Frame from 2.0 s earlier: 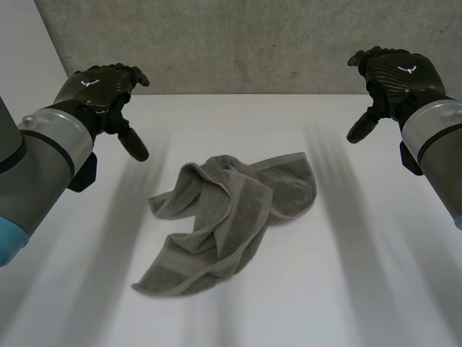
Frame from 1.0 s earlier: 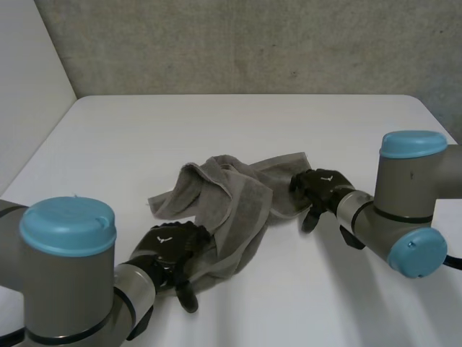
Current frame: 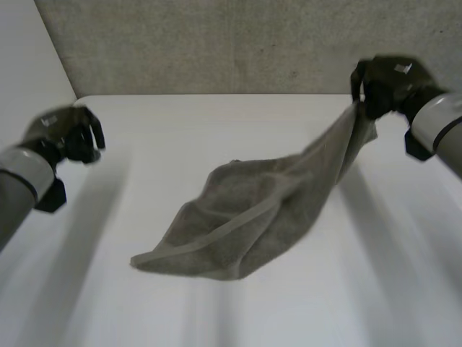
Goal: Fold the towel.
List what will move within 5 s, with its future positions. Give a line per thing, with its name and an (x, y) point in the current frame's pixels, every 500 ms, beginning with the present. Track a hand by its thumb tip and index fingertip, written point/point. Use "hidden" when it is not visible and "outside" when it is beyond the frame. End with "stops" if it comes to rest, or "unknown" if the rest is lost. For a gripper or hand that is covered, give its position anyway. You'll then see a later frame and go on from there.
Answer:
gray towel: (263, 207) (261, 209) (260, 211) (260, 211) (260, 211) (260, 211) (260, 211) (260, 211) (260, 211) (255, 212) (246, 212)
left robot hand: (95, 157)/(102, 146) (201, 211)/(213, 169) (272, 245)/(287, 199) (234, 232)/(245, 202) (206, 233)/(219, 193) (278, 235)/(289, 210) (255, 232)/(265, 211) (254, 222)/(267, 182) (289, 224)/(299, 201) (268, 224)/(277, 206) (210, 222)/(218, 202)
right robot hand: (369, 114)/(357, 100) (370, 165)/(358, 125) (372, 199)/(361, 142) (368, 205)/(356, 149) (366, 209)/(352, 153) (364, 214)/(351, 159) (362, 218)/(348, 162) (361, 220)/(347, 165) (363, 220)/(348, 165) (360, 221)/(344, 166) (354, 222)/(336, 166)

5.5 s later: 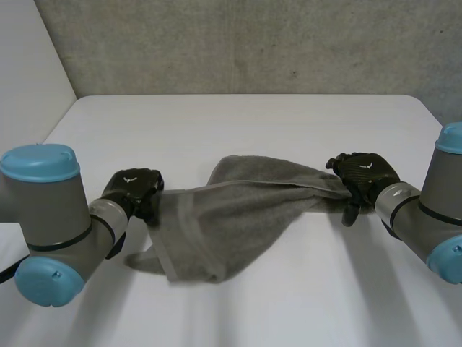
gray towel: (238, 213) (238, 213) (237, 213) (236, 213) (236, 206) (241, 201) (219, 99) (236, 168) (226, 179) (231, 158) (244, 106)
left robot hand: (153, 219)/(159, 199) (172, 208)/(180, 166) (162, 206)/(168, 177) (152, 203)/(157, 189) (129, 168)/(136, 156) (126, 148)/(132, 139) outside (105, 165)/(113, 151) (82, 167)/(91, 154) (60, 135)/(66, 122) (40, 87)/(44, 71)
right robot hand: (347, 223)/(328, 166) (348, 223)/(330, 166) (353, 213)/(336, 175) (357, 203)/(343, 184) (350, 173)/(331, 160) (325, 150)/(311, 142) outside (344, 183)/(326, 166) (339, 220)/(321, 205) (372, 166)/(357, 148) (420, 64)/(409, 46)

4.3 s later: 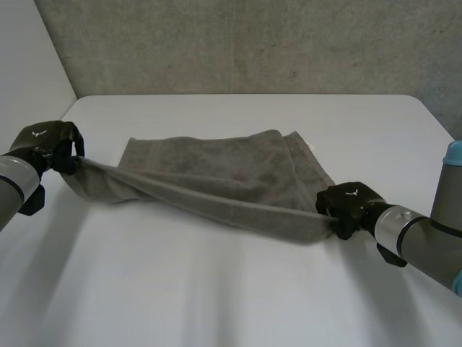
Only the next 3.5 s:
gray towel: (222, 182) (244, 121) (245, 82) (247, 119) (250, 164) (249, 177) (247, 184) (244, 192)
left robot hand: (74, 168)/(80, 155) (40, 87)/(44, 71) outside (123, 132)/(130, 121) (95, 127)/(101, 115) (97, 147)/(103, 121) (108, 173)/(114, 131) (119, 199)/(126, 142)
right robot hand: (340, 233)/(323, 216) (420, 64)/(409, 46) outside (357, 144)/(341, 124) (380, 132)/(366, 117) (381, 152)/(366, 128) (374, 180)/(358, 144) (368, 209)/(349, 160)

